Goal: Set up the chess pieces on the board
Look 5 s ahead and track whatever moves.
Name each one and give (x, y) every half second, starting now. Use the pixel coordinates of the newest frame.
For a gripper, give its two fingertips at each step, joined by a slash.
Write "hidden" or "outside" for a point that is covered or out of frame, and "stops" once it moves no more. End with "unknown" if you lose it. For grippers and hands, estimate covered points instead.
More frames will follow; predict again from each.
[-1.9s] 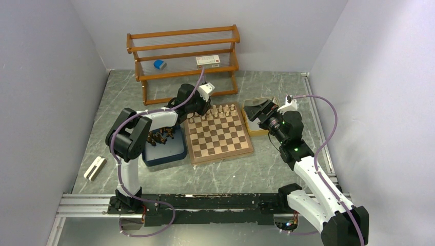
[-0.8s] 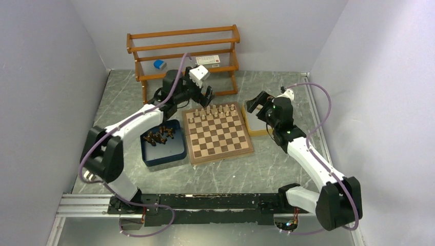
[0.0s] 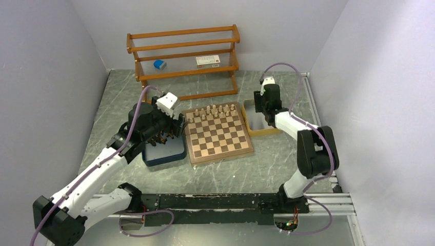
light wooden chess piece: hidden hidden hidden hidden (257, 107) (258, 104) (247, 100) (226, 109) (210, 120) stops
robot's left gripper: (171, 110)/(188, 121) (160, 114)/(179, 122) (161, 115)/(179, 124) (161, 115)/(179, 124) (162, 116)/(180, 125) (164, 118)/(182, 127) (175, 116)/(191, 125) (185, 107)/(200, 115) (197, 112)/(206, 117) (204, 115)/(209, 117) (207, 116)/(209, 117)
robot's right gripper: (259, 104)/(269, 103) (262, 113)/(271, 109) (258, 111)/(266, 106) (256, 111)/(261, 108) (259, 112)/(261, 111) (261, 112)/(262, 112) (253, 103)/(254, 102) (219, 114)/(219, 114) (211, 122)/(212, 121) stops

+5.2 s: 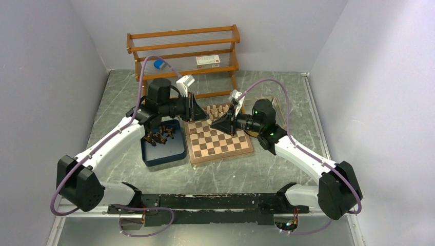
light wooden chess piece: (210, 124) (212, 124) (222, 120) (227, 119) stops
robot's left gripper: (207, 116)/(208, 117) (202, 113)/(204, 113) (199, 106)/(201, 106) (199, 113)/(200, 114) (197, 114)/(199, 115) (198, 114)/(200, 114) (198, 116)/(200, 116) (198, 117)/(200, 117) (198, 117)/(200, 117) (197, 117)/(201, 118) (197, 110)/(204, 111)
robot's right gripper: (211, 125)/(211, 124) (213, 124)/(213, 124) (222, 120)/(223, 120) (228, 120)/(229, 119) (231, 119)/(231, 118) (231, 119)/(232, 118) (232, 119)/(233, 118) (232, 119)/(233, 118) (232, 119)/(233, 118) (232, 119)/(233, 118) (229, 120)/(229, 120)

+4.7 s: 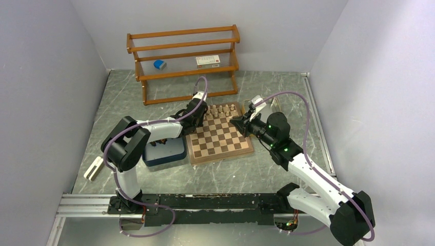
light wooden chess piece: (230, 119) (227, 118) (225, 108) (216, 113) (212, 121) (210, 129) (209, 136) (208, 139) (207, 138) hidden (205, 128)
robot's left gripper: (196, 117)/(201, 118) (200, 104)/(207, 106) (207, 111)/(215, 115) (209, 110)/(216, 113) (197, 111)/(206, 121) (200, 125)/(200, 142) (206, 128)/(203, 142) (209, 133)/(206, 143) (210, 134)/(207, 141) (209, 135)/(208, 138) (206, 131)/(206, 134)
robot's right gripper: (231, 119)/(232, 118) (228, 118)/(228, 118) (225, 110)/(226, 110) (216, 115)/(216, 114) (212, 122)/(212, 122) (209, 134)/(209, 135) (209, 142)/(210, 142) (208, 139)/(209, 140) (208, 139)/(208, 139) (208, 137)/(208, 138) (215, 124)/(216, 126)

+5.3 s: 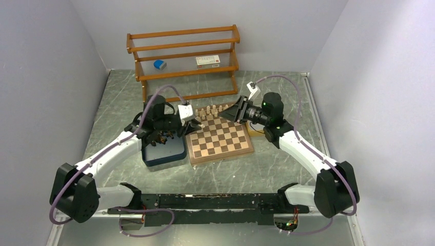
light wooden chess piece: (201, 126) (188, 114) (185, 118) hidden (185, 121) hidden hidden hidden hidden hidden (190, 115)
robot's left gripper: (200, 125)/(201, 128) (188, 116)/(189, 118) (184, 120)/(185, 122) (183, 120)/(185, 122) (181, 121)/(184, 124) (174, 119)/(184, 133) (168, 123)/(180, 138) stops
robot's right gripper: (218, 114)/(221, 114) (202, 108)/(207, 104) (182, 117)/(187, 113) (182, 117)/(184, 116) (187, 115)/(189, 114) (185, 106)/(186, 105) (186, 106)/(187, 106) (188, 109)/(189, 108) (188, 112)/(190, 111) (188, 112)/(190, 111) (183, 109)/(191, 106)

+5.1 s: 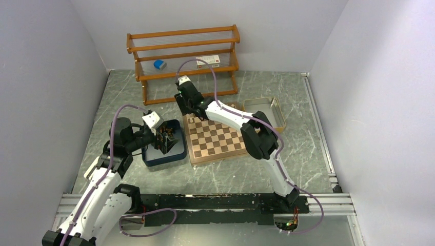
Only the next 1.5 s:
robot's left gripper: (167, 123)/(179, 139) (166, 119)/(180, 131) (166, 113)/(180, 121) (166, 117)/(180, 126)
robot's right gripper: (183, 109)/(191, 105) (199, 103)/(213, 98) (219, 118)/(238, 116) (225, 121)/(245, 122)

